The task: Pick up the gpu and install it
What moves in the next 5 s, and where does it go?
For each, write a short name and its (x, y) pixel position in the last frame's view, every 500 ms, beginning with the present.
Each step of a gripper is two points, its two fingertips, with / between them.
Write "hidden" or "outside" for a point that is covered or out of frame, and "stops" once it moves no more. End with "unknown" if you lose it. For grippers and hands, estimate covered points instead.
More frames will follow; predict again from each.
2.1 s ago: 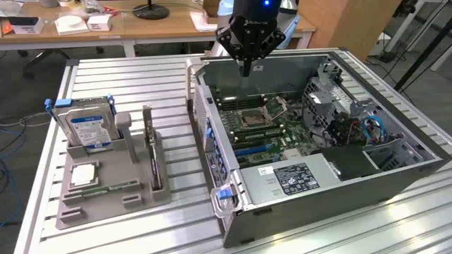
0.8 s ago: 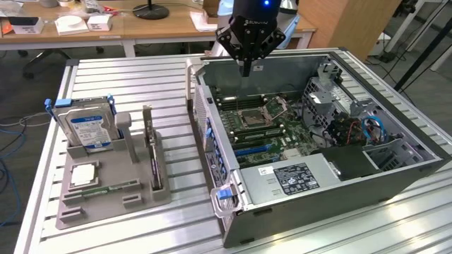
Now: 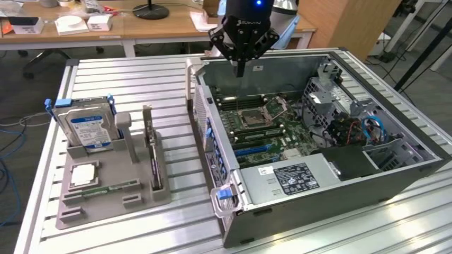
gripper: (237, 76)/(237, 76) (236, 76)/(235, 76) (235, 76)/(235, 76) (235, 76)/(235, 76) (234, 76)/(233, 76) (232, 76)/(232, 76) (231, 76)/(230, 76) (229, 76)/(229, 76) (228, 76)/(227, 76) stops

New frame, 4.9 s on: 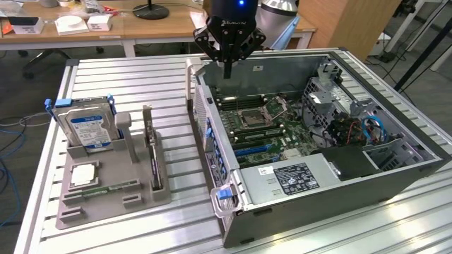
gripper: (225, 77)/(225, 77) (224, 77)/(224, 77) (222, 77)/(222, 77) (221, 77)/(221, 77) (220, 77)/(219, 77) (218, 77)/(218, 77) (217, 77)/(216, 77) (215, 77)/(215, 77) (213, 78)/(213, 78) stops

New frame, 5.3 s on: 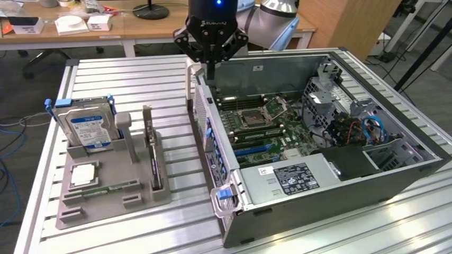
gripper: (209, 78)/(209, 78) (207, 78)/(207, 78) (205, 78)/(205, 78) (203, 78)/(203, 78) (201, 79)/(201, 79) (199, 79)/(199, 79) (197, 79)/(197, 79) (195, 79)/(194, 79) (192, 79)/(192, 79) (190, 80)/(189, 80) (187, 80)/(187, 80)

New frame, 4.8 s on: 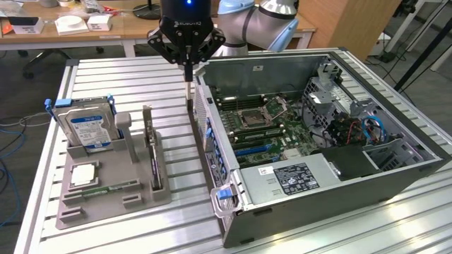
gripper: (188, 80)/(188, 80) (185, 80)/(185, 80) (182, 80)/(182, 80) (179, 81)/(179, 81) (176, 81)/(175, 81) (172, 81)/(172, 81) (169, 81)/(168, 81) (165, 82)/(164, 82) (161, 82)/(160, 82) (156, 83)/(156, 83) (152, 83)/(151, 83)

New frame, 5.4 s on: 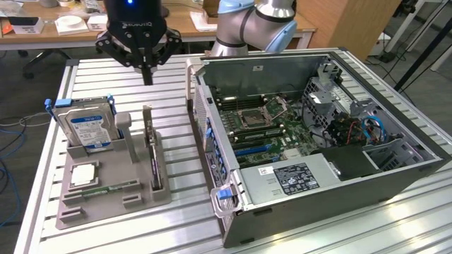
gripper: (148, 83)/(148, 83) (144, 84)/(144, 84) (142, 84)/(142, 84) (141, 84)/(141, 84) (141, 84)/(141, 84) (141, 84)/(141, 84) (145, 84)/(137, 84) (150, 83)/(131, 84) stops

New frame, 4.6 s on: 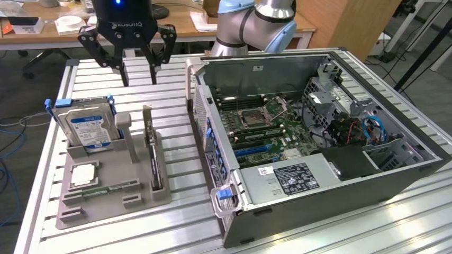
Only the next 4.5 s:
gripper: (153, 83)/(128, 84) (153, 84)/(128, 86) (154, 86)/(128, 87) (154, 87)/(128, 89) (154, 89)/(128, 91) (154, 90)/(128, 92) (155, 91)/(128, 93) (155, 92)/(129, 94) stops

